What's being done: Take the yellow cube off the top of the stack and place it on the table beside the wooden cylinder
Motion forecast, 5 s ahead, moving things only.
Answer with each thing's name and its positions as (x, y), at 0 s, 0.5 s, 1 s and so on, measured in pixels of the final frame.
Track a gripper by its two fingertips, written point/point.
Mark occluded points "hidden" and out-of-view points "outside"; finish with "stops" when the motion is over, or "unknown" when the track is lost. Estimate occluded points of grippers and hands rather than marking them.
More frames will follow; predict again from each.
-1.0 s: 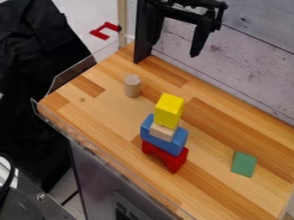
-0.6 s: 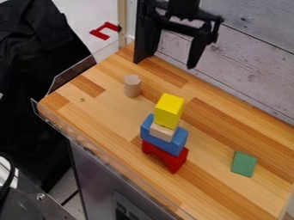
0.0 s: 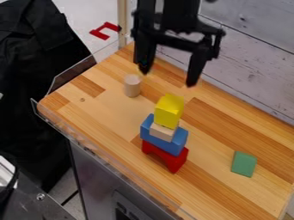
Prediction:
yellow cube: (169, 111) (169, 111) (169, 111) (170, 112) (173, 113) (167, 90) (162, 68) (159, 82) (159, 92) stops
black robot gripper: (144, 73)/(190, 86) (149, 91)/(195, 105) (152, 100)/(196, 113) (154, 110)/(194, 122) (158, 113)/(187, 121) (154, 92)/(181, 98) (149, 70)/(175, 75) (147, 82)/(169, 88) (148, 91)/(167, 98) (147, 95)/(168, 103) (145, 68)/(177, 79)

